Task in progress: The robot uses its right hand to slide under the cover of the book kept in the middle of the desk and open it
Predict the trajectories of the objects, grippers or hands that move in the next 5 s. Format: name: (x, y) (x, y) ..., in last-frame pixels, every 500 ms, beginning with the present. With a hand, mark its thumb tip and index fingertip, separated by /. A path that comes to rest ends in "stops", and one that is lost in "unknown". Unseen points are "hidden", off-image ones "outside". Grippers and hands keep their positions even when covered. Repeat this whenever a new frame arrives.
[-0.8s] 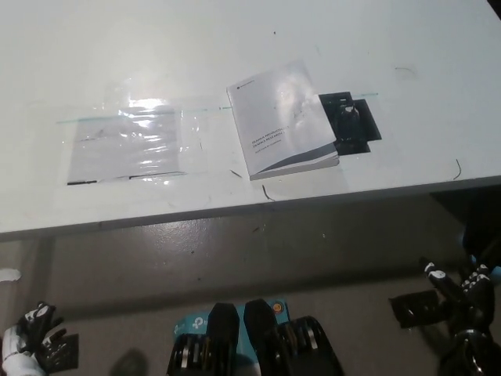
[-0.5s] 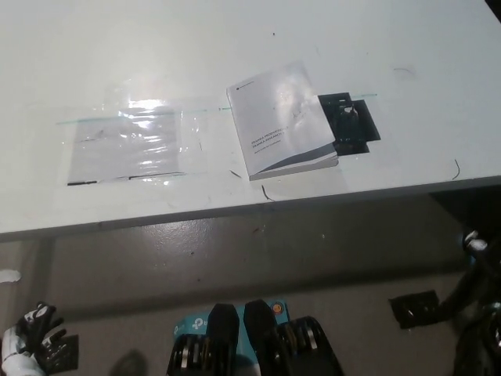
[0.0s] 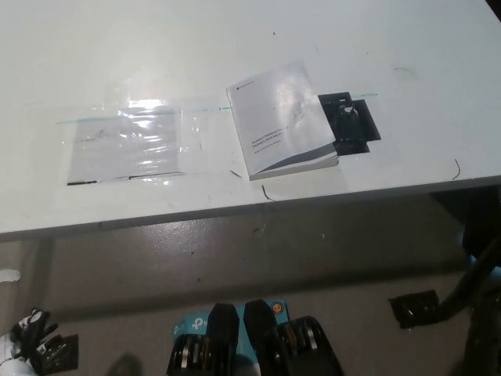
left robot hand: (47, 314)/(36, 310) (46, 323)/(35, 319) (46, 329)/(35, 326) (49, 330)/(38, 327) (52, 329)/(41, 327) (53, 333)/(42, 330) (54, 337)/(44, 333) (55, 338)/(45, 334) (57, 336)/(46, 332) (57, 334)/(46, 331) outside
right robot hand: outside outside (425, 88)/(479, 60) (345, 98)/(416, 64) (315, 111)/(374, 73) (308, 113)/(366, 70) (315, 118)/(372, 72) (319, 126)/(373, 81) (294, 134)/(349, 91) (289, 137)/(343, 95) (263, 114)/(314, 65)

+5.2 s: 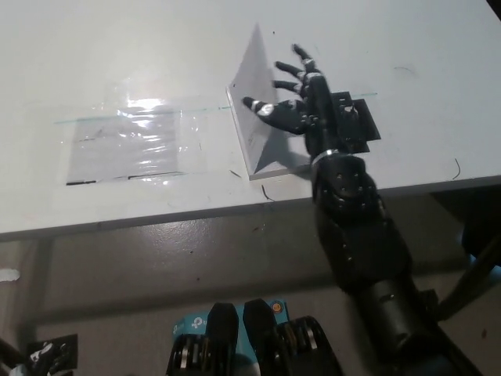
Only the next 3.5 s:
white paperback book: (278, 114) (276, 117) (256, 122) (252, 120) (250, 122) (244, 129) (245, 126) (247, 123)
left robot hand: outside outside (62, 334)/(74, 342) (62, 334)/(74, 340) (63, 333)/(73, 339) (65, 332)/(75, 339) (64, 342)/(71, 358) outside
right robot hand: (245, 100)/(295, 47) (216, 115)/(263, 58) (209, 153)/(253, 104) (166, 144)/(199, 74) (171, 146)/(199, 74) (200, 163)/(232, 104) (208, 157)/(241, 99) (279, 81)/(339, 19)

